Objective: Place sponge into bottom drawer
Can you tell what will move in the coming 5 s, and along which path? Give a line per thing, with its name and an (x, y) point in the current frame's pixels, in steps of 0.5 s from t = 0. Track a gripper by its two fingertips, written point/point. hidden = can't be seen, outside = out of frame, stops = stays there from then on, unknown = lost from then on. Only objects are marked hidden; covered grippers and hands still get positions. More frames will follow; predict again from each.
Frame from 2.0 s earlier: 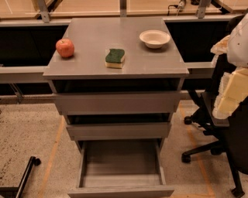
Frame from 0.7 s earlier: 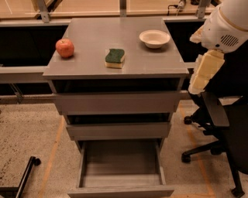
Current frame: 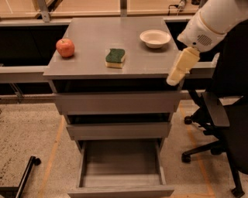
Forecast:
green and yellow sponge: (115, 58) (115, 58) (115, 58) (115, 58) (115, 58) (115, 58) (115, 58) (119, 58) (126, 59) (137, 70) (143, 94)
robot gripper: (170, 82)/(179, 38) (156, 75)/(165, 37) (142, 67)/(152, 35) (135, 70)/(149, 42) (121, 69)/(135, 43) (111, 68)/(124, 44) (105, 67)/(116, 46) (109, 65)/(118, 47) (117, 65)/(125, 46) (127, 78)/(135, 57) (132, 104)/(139, 79)

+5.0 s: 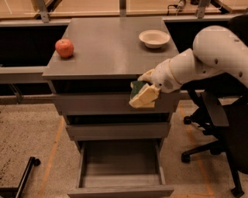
green and yellow sponge: (143, 94) (140, 99) (133, 102) (127, 120) (125, 142) (125, 150) (125, 152) (129, 157) (133, 164) (131, 164) (130, 164)
robot gripper: (132, 104)/(139, 79) (130, 108)/(136, 84) (122, 111)/(129, 87) (118, 129)/(124, 107) (115, 150)/(124, 129) (116, 157)/(124, 138) (116, 159)/(125, 140) (121, 163)/(129, 146) (126, 168)/(134, 154) (124, 168)/(132, 154) (123, 168)/(131, 154)

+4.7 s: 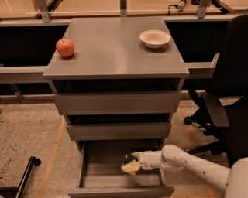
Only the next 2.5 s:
green and yellow sponge: (131, 164) (130, 163) (129, 162) (129, 162) (132, 170) (134, 178)

